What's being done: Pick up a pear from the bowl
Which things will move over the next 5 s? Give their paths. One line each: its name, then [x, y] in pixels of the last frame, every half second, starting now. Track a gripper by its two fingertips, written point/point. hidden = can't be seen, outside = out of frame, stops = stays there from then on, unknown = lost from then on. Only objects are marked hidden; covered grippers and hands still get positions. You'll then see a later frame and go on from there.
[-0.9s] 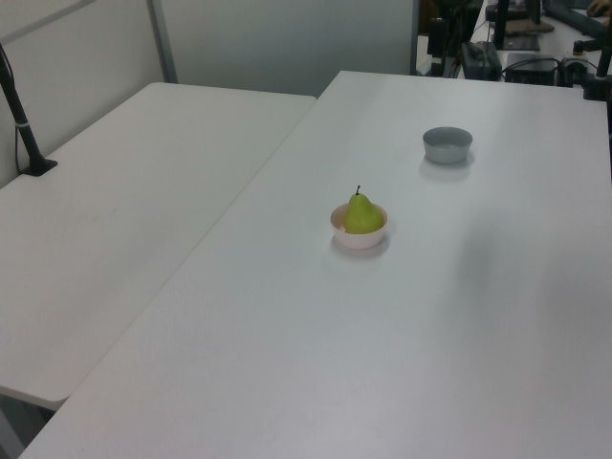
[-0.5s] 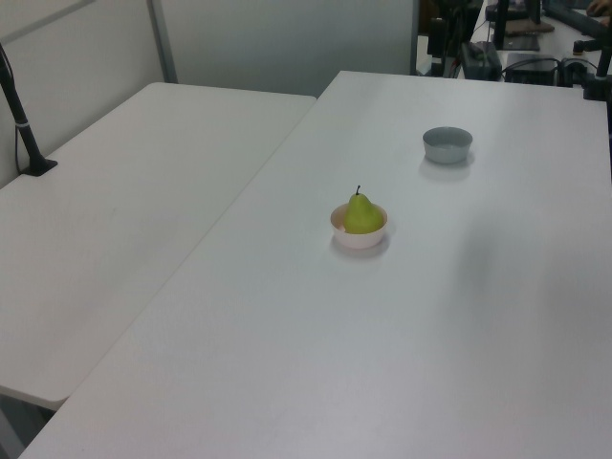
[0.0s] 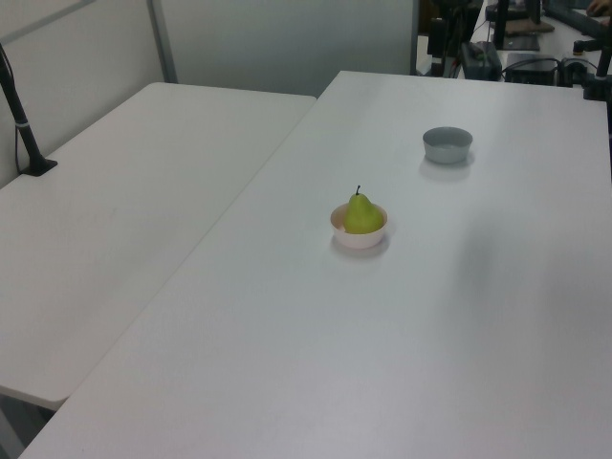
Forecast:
gripper: [451, 58]/[437, 75] [451, 58]/[437, 76] [438, 79]/[425, 97] [399, 113]/[389, 133] [381, 137]/[371, 159] [370, 172]/[362, 196] [369, 193]/[362, 219] [369, 204]/[361, 229] [367, 205]/[359, 231] [364, 208]/[357, 232] [363, 210]/[356, 233]

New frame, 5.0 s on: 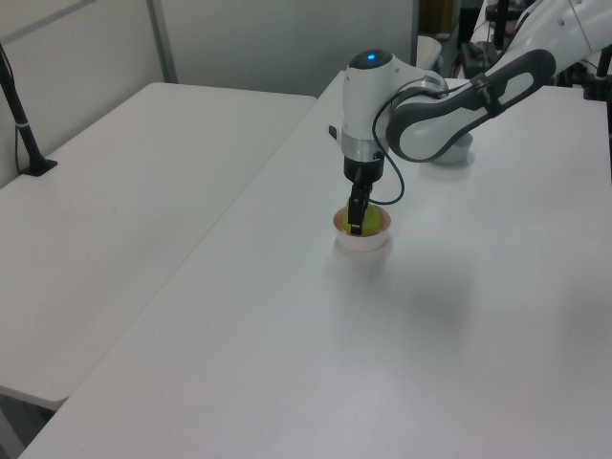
green pear: [362, 217] [361, 192] [373, 150] [386, 125] [380, 122] [372, 153] [370, 163] [369, 168] stops
gripper: [363, 210]/[356, 233] [364, 186]/[356, 209] [375, 142]/[366, 163] [388, 120]/[381, 139] [384, 115]/[374, 133] [375, 146]/[366, 166] [375, 159]/[366, 179] [373, 158]/[364, 178] [374, 155]/[364, 178] [376, 132]/[365, 153] [400, 92]/[389, 115]

